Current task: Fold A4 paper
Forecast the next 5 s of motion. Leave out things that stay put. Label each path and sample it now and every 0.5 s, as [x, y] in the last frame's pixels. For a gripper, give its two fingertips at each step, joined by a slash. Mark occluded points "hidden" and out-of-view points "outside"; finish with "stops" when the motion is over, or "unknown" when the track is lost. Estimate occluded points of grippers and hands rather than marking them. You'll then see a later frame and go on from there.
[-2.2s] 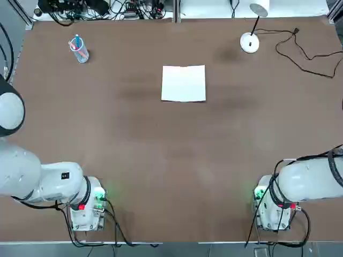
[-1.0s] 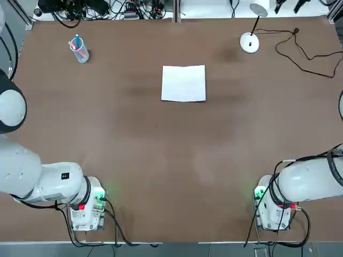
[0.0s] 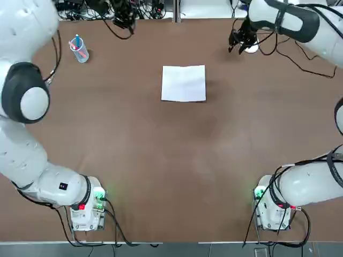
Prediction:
left gripper: [132, 33]/[120, 27] [146, 44]/[137, 39] [158, 54]/[152, 51] [164, 61]/[161, 60] [166, 66]/[164, 66] [167, 69]/[165, 69] stops
right gripper: [229, 52]/[240, 54] [224, 63]/[230, 65] [220, 74]/[222, 76] [216, 85]/[218, 86] [212, 93]/[214, 94] [208, 96]/[210, 98] [205, 97]/[207, 99] [205, 96]/[206, 99] [203, 94]/[205, 96] [203, 89]/[204, 91] [204, 85]/[205, 87]

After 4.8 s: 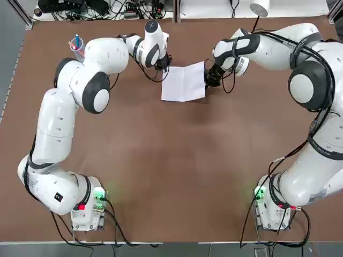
white A4 paper: [183, 82] [183, 82] [181, 81] [179, 81] [174, 80] [173, 79] [173, 80] [173, 82] stops
left gripper: [167, 71]/[165, 72] [167, 71]/[165, 72] [167, 71]/[165, 72] [167, 71]/[165, 72] [167, 71]/[165, 71] [167, 70]/[165, 70] [165, 66]/[162, 67] [160, 60]/[157, 60] [156, 51]/[151, 53] [154, 41]/[145, 46] [153, 31]/[139, 41]
right gripper: [204, 87]/[205, 89] [202, 82]/[203, 84] [198, 79]/[199, 81] [194, 77]/[195, 79] [182, 84]/[183, 86] [181, 90]/[182, 92] [179, 95]/[181, 96] [179, 97]/[180, 98] [178, 93]/[179, 95] [177, 87]/[178, 88] [180, 85]/[181, 87]

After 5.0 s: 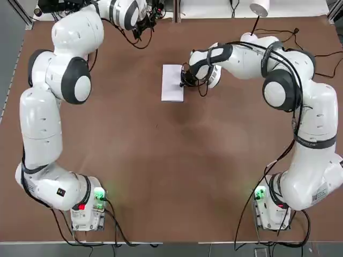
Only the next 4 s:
left gripper: [153, 31]/[139, 41] [146, 26]/[132, 37] [125, 21]/[109, 28] [103, 16]/[86, 19] [87, 14]/[71, 15] [71, 11]/[56, 11] [65, 10]/[51, 10] [62, 8]/[48, 8] [59, 8]/[45, 8]
right gripper: [180, 85]/[181, 87] [180, 81]/[181, 82] [180, 76]/[181, 77] [180, 71]/[181, 72] [178, 62]/[181, 65] [177, 54]/[181, 58] [208, 40]/[217, 43] [247, 25]/[262, 27] [279, 12]/[298, 13]

